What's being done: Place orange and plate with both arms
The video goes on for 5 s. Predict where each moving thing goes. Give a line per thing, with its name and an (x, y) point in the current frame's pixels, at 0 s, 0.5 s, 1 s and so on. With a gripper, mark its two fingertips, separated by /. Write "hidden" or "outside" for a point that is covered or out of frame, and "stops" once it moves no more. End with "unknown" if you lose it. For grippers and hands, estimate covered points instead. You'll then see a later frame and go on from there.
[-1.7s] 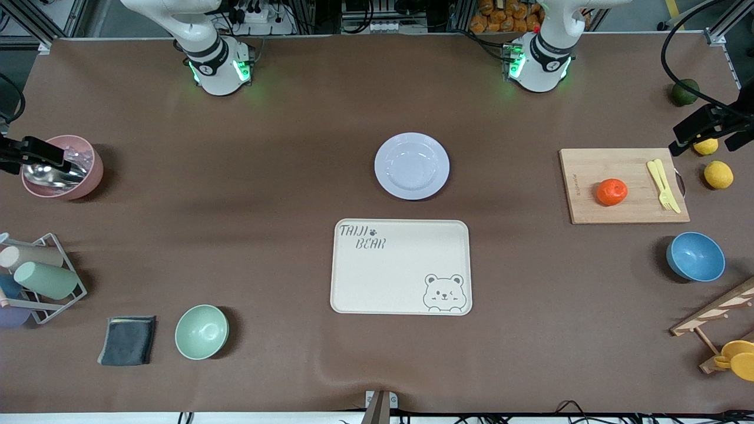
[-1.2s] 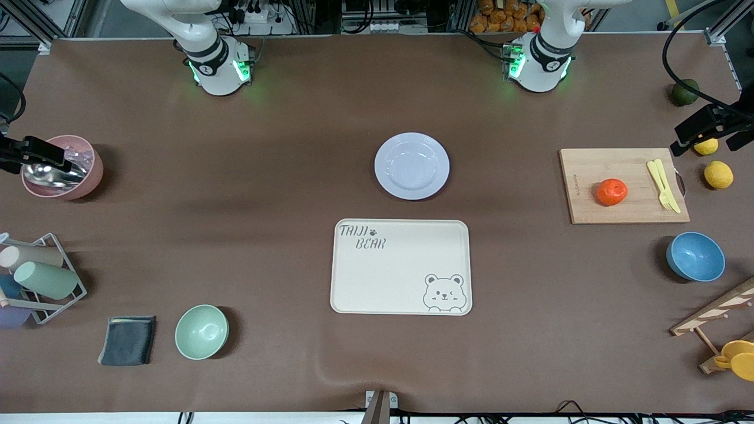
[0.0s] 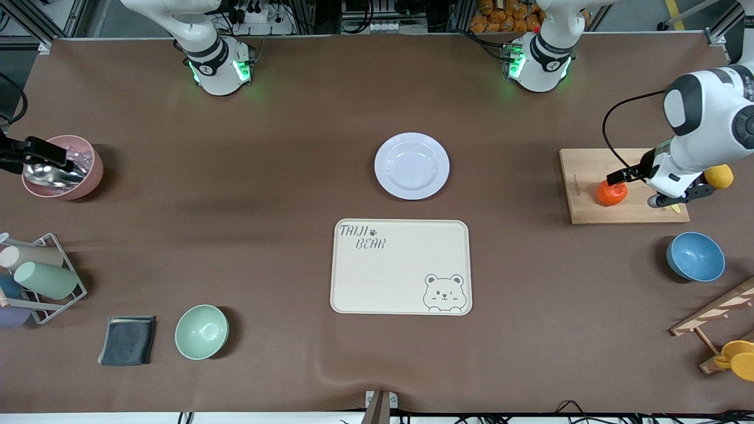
orange: (611, 192) (611, 192) (611, 192) (613, 196) (600, 208) (542, 214) (465, 188) hidden hidden hidden (415, 168)
robot's left gripper: (610, 183)/(643, 175) (605, 187)/(635, 178) (597, 193)/(626, 185) (598, 196)/(621, 190) (593, 211)/(616, 206) (531, 215)/(556, 213) (446, 186)/(471, 182) (412, 162)/(435, 159) (400, 159)/(421, 156) (400, 168)/(427, 164) (404, 186)/(434, 180)
robot's right gripper: (23, 169)/(70, 168) (24, 169)/(70, 168) (24, 169)/(71, 168) (25, 169)/(71, 168) (25, 170)/(71, 168) (27, 170)/(73, 169) (31, 172)/(76, 170) (38, 171)/(82, 169) (50, 172)/(93, 171) (64, 179)/(104, 178) (94, 186)/(128, 184)

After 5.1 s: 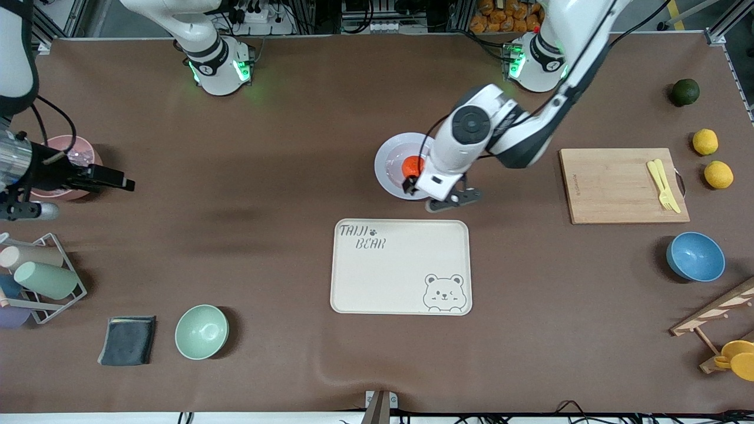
robot's left gripper: (413, 192)/(444, 184) (494, 227)/(530, 211) (567, 236)/(606, 222) (598, 208)/(642, 196) (625, 200)/(672, 189) (634, 188)/(680, 178) (632, 182)/(678, 172) (638, 177)/(684, 166) stops
robot's right gripper: (101, 189)/(133, 187) (142, 193)/(167, 193) (197, 195)/(218, 196) (252, 195)/(268, 197) (299, 191)/(315, 193) (331, 182)/(344, 183) (348, 175)/(361, 175) (361, 167)/(375, 166) (368, 165)/(381, 164) (374, 162)/(386, 161) (380, 160)/(391, 160)

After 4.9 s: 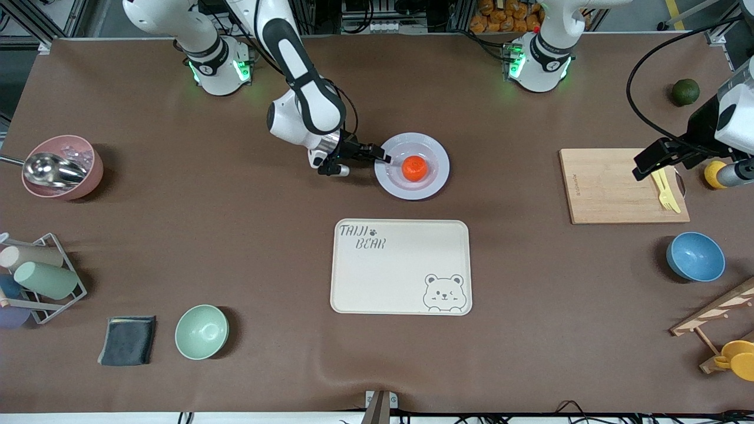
orange: (415, 168) (417, 171) (421, 175) (428, 177) (423, 190) (405, 230) (402, 259) (401, 269) stops
white plate: (412, 166) (415, 167) (418, 168) (424, 167) (421, 179) (405, 218) (402, 247) (401, 258) stops
robot's right gripper: (379, 160)/(390, 159) (385, 162)/(391, 162) (392, 163)/(394, 163) (402, 159)/(403, 158) (400, 164)/(401, 163) (379, 205)/(381, 206) (380, 237)/(382, 237) (379, 245)/(380, 245) stops

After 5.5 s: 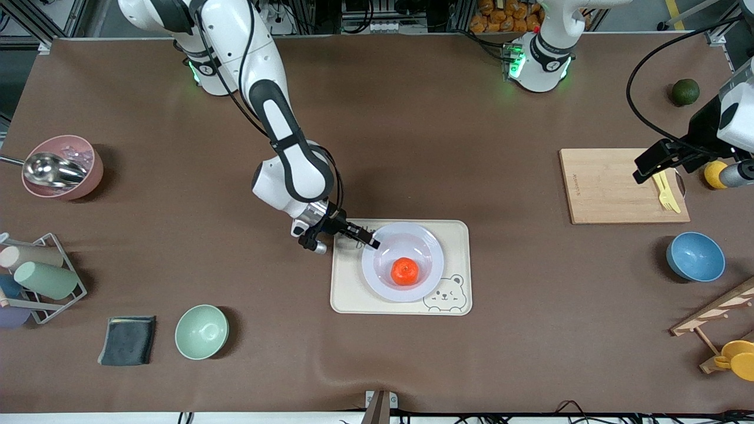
robot's right gripper: (371, 244)/(379, 246) (366, 242)/(375, 246) (362, 236)/(372, 242) (340, 233)/(355, 242) (314, 230)/(331, 241) (260, 223)/(282, 237) (171, 215)/(197, 227) (126, 206)/(156, 212) (92, 189)/(129, 192) (62, 159)/(106, 159) (46, 152)/(95, 152)

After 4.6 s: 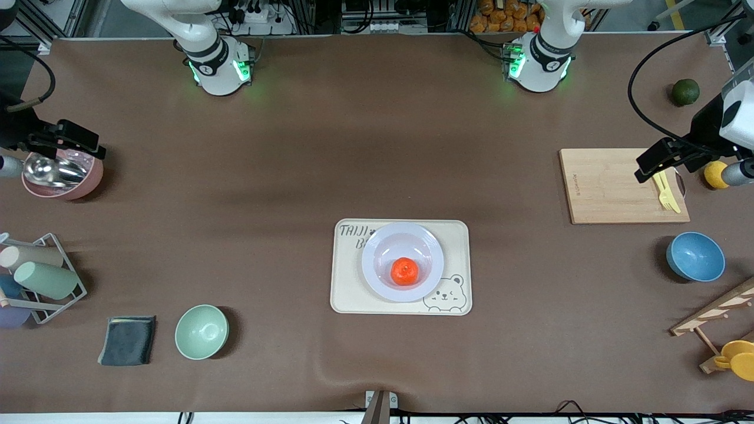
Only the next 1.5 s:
robot's left gripper: (640, 179)/(686, 169) (643, 178)/(687, 168) (643, 163)/(689, 155) (644, 156)/(693, 152)

